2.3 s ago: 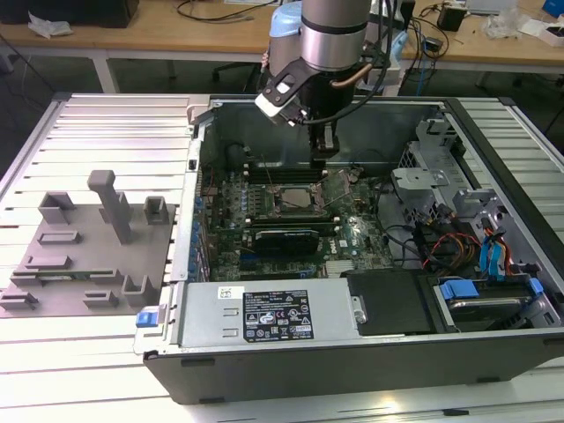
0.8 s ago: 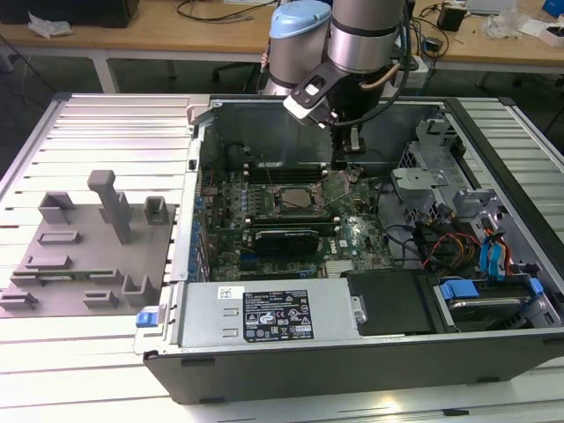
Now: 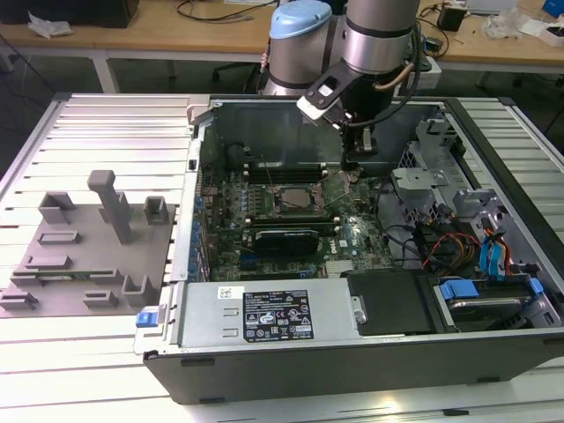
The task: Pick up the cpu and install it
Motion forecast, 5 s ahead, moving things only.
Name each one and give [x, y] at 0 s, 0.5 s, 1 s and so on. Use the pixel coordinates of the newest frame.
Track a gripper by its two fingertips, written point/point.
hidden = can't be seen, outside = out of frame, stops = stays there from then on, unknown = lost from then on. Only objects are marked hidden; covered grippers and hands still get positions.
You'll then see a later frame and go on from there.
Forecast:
gripper: [347, 170]/[347, 170] [354, 171]/[354, 171] [356, 174]/[355, 174] [356, 174]/[356, 174] [359, 175]/[359, 174] [362, 176]/[362, 175] [362, 179]/[362, 179] [361, 183]/[361, 183] stops

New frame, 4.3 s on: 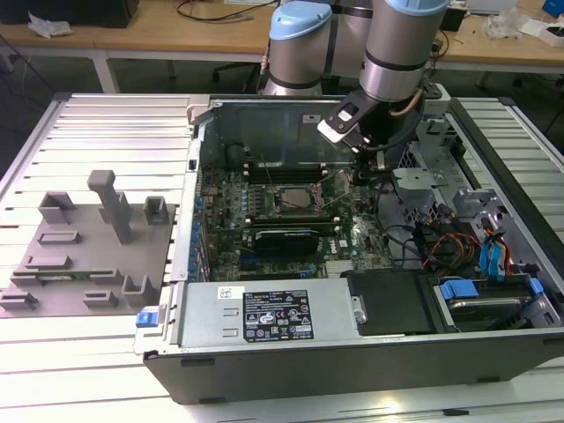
gripper: [359, 185]/[359, 185] [359, 185]/[359, 184] [359, 184]/[358, 184] [357, 184]/[357, 183] [357, 183]/[356, 183] [356, 183]/[356, 183] [353, 183]/[353, 183] [352, 183]/[352, 183] [351, 183]/[351, 183] [348, 183]/[348, 182] [344, 182]/[344, 182]

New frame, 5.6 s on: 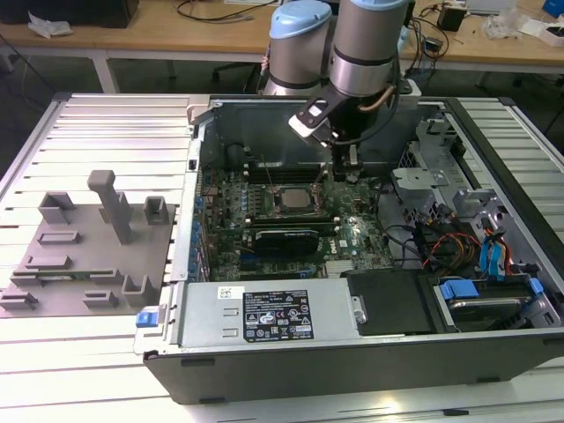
metal CPU socket cover: [323, 182] [318, 182] [316, 182] [307, 188] [296, 199] stops
gripper: [336, 181]/[336, 180] [328, 180]/[328, 179] [325, 180]/[325, 179] [321, 180]/[321, 179] [321, 180]/[321, 179] [320, 179]/[320, 179] [315, 181]/[315, 181] [310, 183]/[310, 183] [304, 185]/[304, 185] [299, 189]/[299, 189] [298, 190]/[298, 189]

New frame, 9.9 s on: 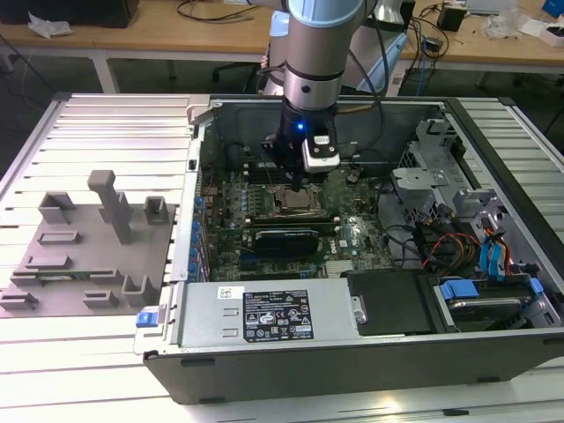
gripper: [296, 190]/[296, 190] [296, 190]/[296, 190] [296, 190]/[296, 190] [296, 190]/[296, 190] [296, 191]/[295, 191] [297, 192]/[297, 192] [297, 196]/[297, 196] [292, 197]/[291, 197] [284, 200]/[284, 200] [281, 202]/[281, 202] [279, 205]/[279, 205]

